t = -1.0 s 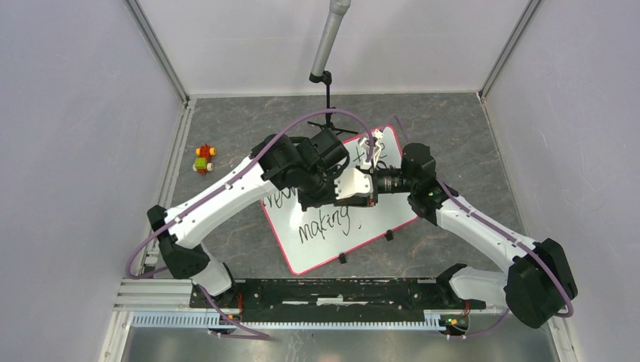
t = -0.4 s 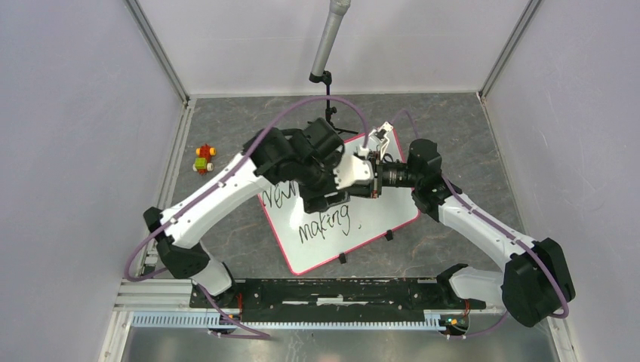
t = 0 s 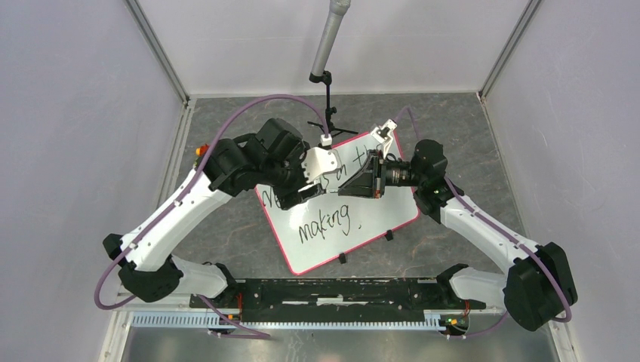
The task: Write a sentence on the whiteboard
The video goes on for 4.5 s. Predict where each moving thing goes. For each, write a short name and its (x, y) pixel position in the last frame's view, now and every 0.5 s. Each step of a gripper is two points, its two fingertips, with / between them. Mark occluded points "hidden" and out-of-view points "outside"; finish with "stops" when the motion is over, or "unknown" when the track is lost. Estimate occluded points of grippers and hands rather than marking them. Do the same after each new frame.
black and white marker pen: (350, 191) (349, 193) (348, 196) (321, 174) (273, 136) (250, 162) (233, 195) (230, 206) stops
robot's left gripper: (299, 175)/(306, 200) (312, 192)/(313, 198) (313, 201)/(313, 203) (313, 203)/(314, 205) (267, 160)/(268, 161) (226, 193)/(227, 193) (222, 218)/(223, 218) (220, 226)/(227, 226) (212, 211)/(227, 213) (196, 152)/(221, 155)
robot's right gripper: (338, 191)/(338, 190) (336, 193)/(336, 192) (335, 196)/(335, 196) (335, 196)/(335, 194) (369, 160)/(372, 143) (384, 178)/(394, 157) (391, 186)/(404, 163) (393, 191)/(406, 168) (398, 189)/(411, 166) (434, 157)/(455, 139)

